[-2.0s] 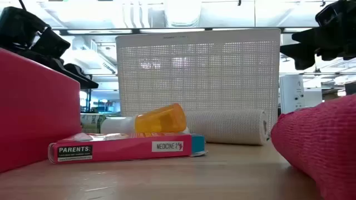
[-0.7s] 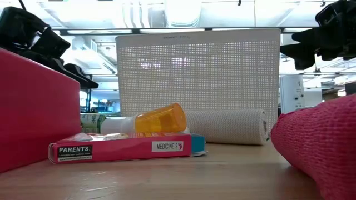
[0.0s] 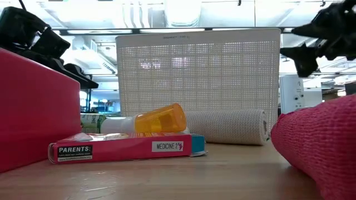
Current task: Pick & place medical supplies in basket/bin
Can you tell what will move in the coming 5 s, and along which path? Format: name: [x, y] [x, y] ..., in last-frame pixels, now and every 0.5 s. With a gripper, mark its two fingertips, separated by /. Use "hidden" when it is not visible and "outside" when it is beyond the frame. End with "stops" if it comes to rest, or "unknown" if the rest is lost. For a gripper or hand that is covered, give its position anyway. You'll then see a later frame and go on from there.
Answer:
white packet with blue lettering: [311, 121] [311, 121] [311, 121] [311, 121] [311, 121] [311, 121] [311, 121] [311, 121] [308, 120] [304, 119] [299, 118]
robot's right gripper: [290, 33]/[279, 51] [285, 32]/[282, 55] [344, 24]/[346, 54] outside outside outside outside outside outside outside [342, 34]/[340, 50]

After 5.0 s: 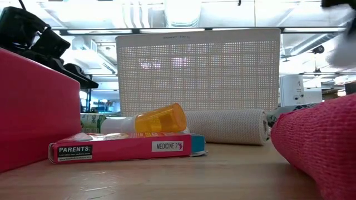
small white roll: [345, 54] [297, 41] [249, 27] hidden hidden hidden hidden hidden hidden hidden hidden
robot's left gripper: [95, 89]/[87, 90] [95, 89]/[87, 90] [95, 89]/[87, 90] [95, 89]/[87, 90] [95, 89]/[87, 90] [97, 87]/[89, 92] [99, 77]/[101, 59] [104, 33]/[104, 12] [84, 79]/[87, 72] [83, 99]/[84, 97] [80, 117]/[79, 121]
robot's right gripper: [342, 34]/[340, 50] outside [230, 15]/[235, 22] [214, 18]/[222, 25] outside/[227, 9] [227, 4]/[234, 16] [224, 7]/[233, 19] [225, 10]/[234, 19] [225, 14]/[234, 21] [226, 16]/[234, 23] [227, 23]/[236, 28]

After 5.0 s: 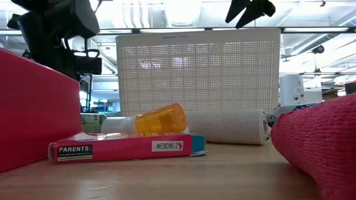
green-labelled bottle: [91, 123] [93, 123] [86, 79] hidden hidden hidden hidden hidden hidden hidden hidden
red first aid case: [31, 110] [31, 110] [31, 110] [31, 110] [31, 110] [31, 110] [31, 110] [31, 110] [36, 110] [52, 114] [52, 115]
white plastic bottle: [120, 128] [120, 128] [120, 128] [120, 128] [120, 128] [120, 128] [120, 128] [120, 128] [123, 128] [138, 128] [138, 128]
red and blue medicine box: [127, 147] [127, 147] [127, 147] [127, 147] [127, 147] [127, 147] [127, 147] [127, 147] [132, 147] [153, 146] [153, 146]
robot's left gripper: [80, 117]/[79, 121] [85, 129]/[84, 134] [78, 81]/[77, 77] outside [161, 45]/[168, 42] [129, 10]/outside outside outside outside outside outside
robot's right gripper: [227, 23]/[236, 28] [228, 27]/[236, 31] [228, 27]/[236, 31] [227, 26]/[236, 31] [228, 16]/[235, 25] [243, 2]/[249, 18] outside/[226, 5] outside/[221, 20] outside/[220, 18] outside/[223, 14] outside/[222, 15]

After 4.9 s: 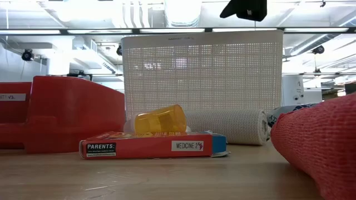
red first aid case: [51, 114] [54, 115] [57, 116] [56, 67] [66, 32] [116, 54] [166, 76] [206, 94] stops
robot's left gripper: outside outside outside outside outside outside [178, 31]/[178, 30] [179, 25]/[179, 23] outside [106, 11]/outside [98, 4]/outside
robot's right gripper: outside/[223, 14] outside/[223, 17] [226, 2]/[232, 24] outside/[225, 21] outside outside outside outside [257, 6]/[265, 23] [292, 51]/[292, 67] [247, 99]/[253, 104]

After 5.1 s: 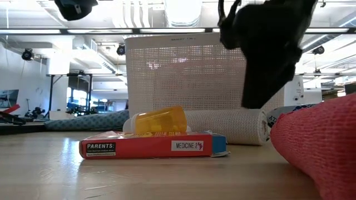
beige bandage roll: [218, 127] [212, 126] [200, 88] [204, 51] [209, 21] hidden hidden hidden hidden hidden hidden
robot's left gripper: [96, 2]/outside [98, 4]/outside [100, 5]/outside [100, 6]/outside [104, 3]/outside [108, 7]/outside [107, 9]/outside [96, 52]/[96, 40] [116, 94]/[126, 84] [141, 108]/[163, 109] [133, 122]/[157, 122]
robot's right gripper: [244, 106]/[250, 110] [240, 135]/[246, 137] [234, 105]/[235, 107] outside [219, 34]/[223, 37] [217, 27]/[229, 35] [267, 9]/[275, 24] [321, 12]/[342, 29] [320, 50]/[346, 62] [325, 54]/[343, 65] [324, 55]/[336, 65]

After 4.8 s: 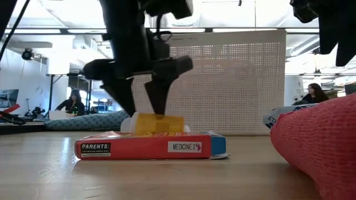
orange pill bottle: [157, 126] [156, 126] [150, 126] [146, 126] stops
robot's left gripper: [134, 114]/[157, 116] [132, 132]/[148, 133] [119, 76]/[135, 72] outside [184, 7]/outside outside [125, 17]/outside [138, 76]/[139, 65] [140, 91]/[139, 85] [140, 82]/[140, 61] [180, 51]/[192, 17]
robot's right gripper: [326, 55]/[339, 65] [323, 55]/[334, 65] [324, 56]/[334, 65] [324, 55]/[334, 64] [320, 47]/[329, 58] [329, 44]/[332, 56] [331, 41]/[330, 55] [328, 38]/[327, 53] outside outside outside

